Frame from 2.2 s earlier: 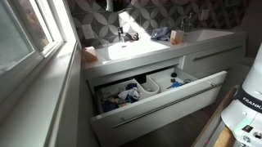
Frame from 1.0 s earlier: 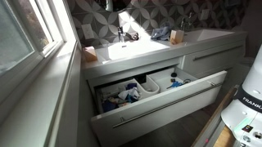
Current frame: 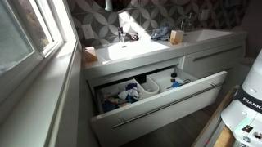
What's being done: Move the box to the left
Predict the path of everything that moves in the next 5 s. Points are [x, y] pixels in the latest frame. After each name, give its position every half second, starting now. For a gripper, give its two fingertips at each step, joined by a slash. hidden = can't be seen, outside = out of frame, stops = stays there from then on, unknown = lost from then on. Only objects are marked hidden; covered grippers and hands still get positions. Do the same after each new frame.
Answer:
gripper: outside outside outside outside [191, 7]/[178, 7] [192, 15]/[180, 16] [191, 27]/[179, 27] [184, 30]/[174, 31] [183, 27]/[174, 29] [181, 31]/[172, 33] [178, 32]/[173, 33]

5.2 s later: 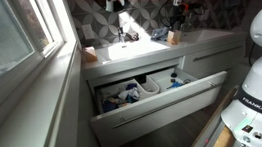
small tan cardboard box: [174, 37] [174, 37] [174, 37] [175, 34] [170, 30] [162, 27] [152, 25] [137, 24] [128, 24] [121, 25] [111, 27]
gripper: [178, 30]/[172, 31] [179, 29]/[170, 31] [176, 33]/[171, 34] [174, 33]/[173, 33] [169, 23]/[168, 23] [168, 21]/[168, 21] [146, 21]/[146, 22] [130, 20]/[130, 20] [130, 20]/[130, 20] [125, 22]/[125, 22] [111, 23]/[112, 23]

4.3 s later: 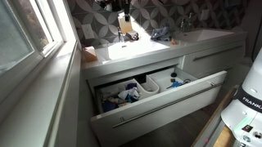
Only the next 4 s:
small tan cardboard box: [126, 25] [113, 26] [107, 31] [101, 37] [95, 42] [92, 43] [92, 45] [93, 47] [93, 48]
gripper: [127, 21]/[127, 21] [116, 23]/[117, 23] [108, 23]/[108, 23] [106, 36]/[106, 36] [97, 40]/[97, 40] [95, 42]/[95, 42] [93, 42]/[93, 43] [90, 38]/[92, 41] [85, 18]/[88, 24]

